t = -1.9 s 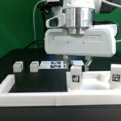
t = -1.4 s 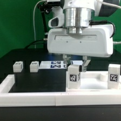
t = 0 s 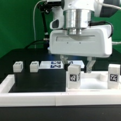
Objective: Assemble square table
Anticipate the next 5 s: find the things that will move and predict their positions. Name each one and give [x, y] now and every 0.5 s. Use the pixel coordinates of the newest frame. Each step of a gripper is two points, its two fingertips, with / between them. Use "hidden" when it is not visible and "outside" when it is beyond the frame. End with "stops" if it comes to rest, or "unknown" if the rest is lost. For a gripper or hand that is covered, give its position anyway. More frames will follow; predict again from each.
gripper: [68, 70]/[85, 72] [77, 64]/[91, 65] [77, 64]/[90, 66] [81, 64]/[89, 67] [83, 66]/[91, 69] [87, 66]/[92, 70] [86, 70]/[92, 76] [87, 71]/[92, 77] [86, 73]/[91, 80] [88, 76]/[91, 78] [89, 77]/[89, 77]

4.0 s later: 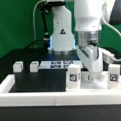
white square tabletop: [92, 82] [92, 83] [92, 83] [91, 82] [90, 82] [88, 81] [85, 81] [81, 80] [82, 78] [81, 76] [76, 73]
white table leg: [74, 77] [75, 78] [76, 78] [76, 78] [77, 78] [77, 77] [80, 77] [86, 76] [96, 72] [100, 67] [97, 62]
white table leg: [114, 77] [115, 77] [116, 77] [115, 76] [114, 75] [111, 73] [107, 70] [105, 67] [100, 63] [92, 59] [85, 57]
gripper: [86, 73]/[91, 80] [88, 76]/[91, 78] [89, 77]/[89, 77] [88, 76]/[89, 77] [85, 75]/[85, 75] [79, 75]/[80, 75] [69, 75]/[70, 75] [64, 75]/[66, 75] [60, 75]/[62, 75] [59, 75]/[61, 75] [56, 75]/[57, 75]

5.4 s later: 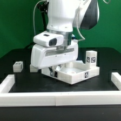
white square tabletop: [71, 72] [68, 72] [66, 73] [65, 74] [67, 76] [68, 77] [77, 79] [78, 79] [86, 81] [92, 82] [93, 82]
white table leg: [91, 60] [88, 59] [84, 59] [82, 58] [82, 59] [83, 60] [91, 61] [91, 62] [99, 63] [104, 64] [104, 64]
white table leg: hidden hidden hidden hidden [55, 59] [56, 60] [60, 61] [60, 62] [67, 63] [73, 64] [73, 65]
gripper: [54, 76]/[55, 75] [54, 77]/[55, 76] [60, 80]/[60, 79] [60, 81]/[60, 80] [64, 84]/[64, 84] [66, 85]/[66, 84] [76, 88]/[76, 87] [76, 88]/[75, 87] [86, 90]/[86, 89] [93, 93]/[93, 92] [95, 94]/[94, 93]

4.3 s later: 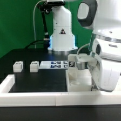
gripper: [94, 93]/[94, 92] [93, 93]/[92, 92] [94, 95]/[94, 94] [93, 95]/[91, 85] [93, 95]/[90, 84] [92, 78]/[91, 70] [90, 76]/[91, 69] [80, 70]/[88, 66] [72, 70]/[82, 68] [57, 68]/[72, 66] [45, 64]/[63, 64]

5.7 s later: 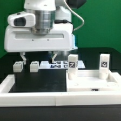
gripper: [27, 64]/[47, 63] [20, 65]/[40, 64] [19, 66]/[39, 65] [21, 66]/[40, 66] [23, 67]/[41, 66] [24, 67]/[41, 66] [24, 68]/[41, 67] [27, 69]/[43, 68] [27, 69]/[43, 68] [27, 69]/[42, 68] [30, 69]/[45, 67]

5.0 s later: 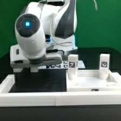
white table leg: [34, 67] [34, 67] [34, 67] [34, 67] [34, 67] [37, 64] [40, 60] [42, 57] [42, 54] [42, 50] [43, 46]
gripper: [30, 69]/[45, 67] [29, 69]/[44, 68] [29, 69]/[44, 67] [30, 67]/[45, 66] [29, 68]/[44, 66] [34, 67]/[41, 67] [34, 67]/[41, 67] [38, 55]/[45, 54] [38, 55]/[45, 55] [38, 51]/[45, 50] [38, 48]/[46, 48]

